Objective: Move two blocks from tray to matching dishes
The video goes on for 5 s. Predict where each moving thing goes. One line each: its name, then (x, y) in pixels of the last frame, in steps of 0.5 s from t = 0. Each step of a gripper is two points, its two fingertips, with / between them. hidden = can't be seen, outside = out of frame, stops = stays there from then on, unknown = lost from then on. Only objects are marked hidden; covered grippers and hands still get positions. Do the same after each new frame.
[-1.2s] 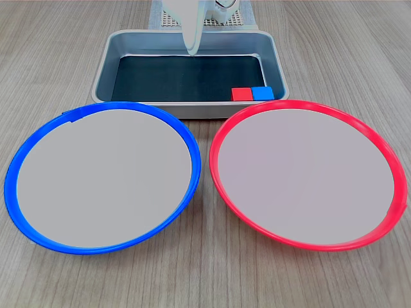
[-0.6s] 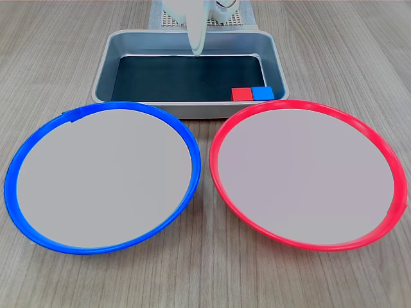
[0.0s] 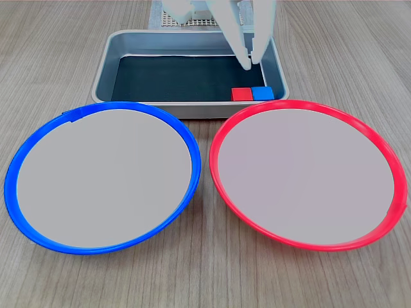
red cube: (241, 101) (241, 101) (237, 90) (235, 86) (234, 86) (224, 76) (300, 110) (287, 181) (278, 196) stops
white robot gripper: (248, 69)/(255, 64) (245, 101)/(255, 97) (217, 84)/(226, 82) (205, 63)/(227, 63) (211, 72)/(242, 70) (210, 75)/(237, 74) (284, 108)/(318, 108) (274, 107)/(294, 106) (248, 85)/(265, 87) (240, 74)/(263, 82) (239, 85)/(262, 97)

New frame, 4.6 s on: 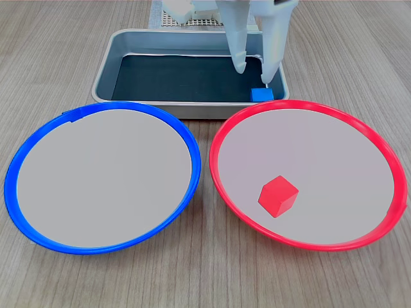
blue cube: (261, 101) (261, 101) (259, 96) (253, 79) (249, 75) (248, 75) (204, 113) (148, 159) (104, 197) stops
white robot gripper: (241, 73)/(266, 83) (238, 89)/(261, 101) (238, 92)/(263, 104) (223, 75)/(244, 89) (229, 74)/(256, 83) (233, 75)/(261, 81) (208, 77)/(228, 81) (176, 79)/(187, 81) outside outside (196, 55)/(198, 55)

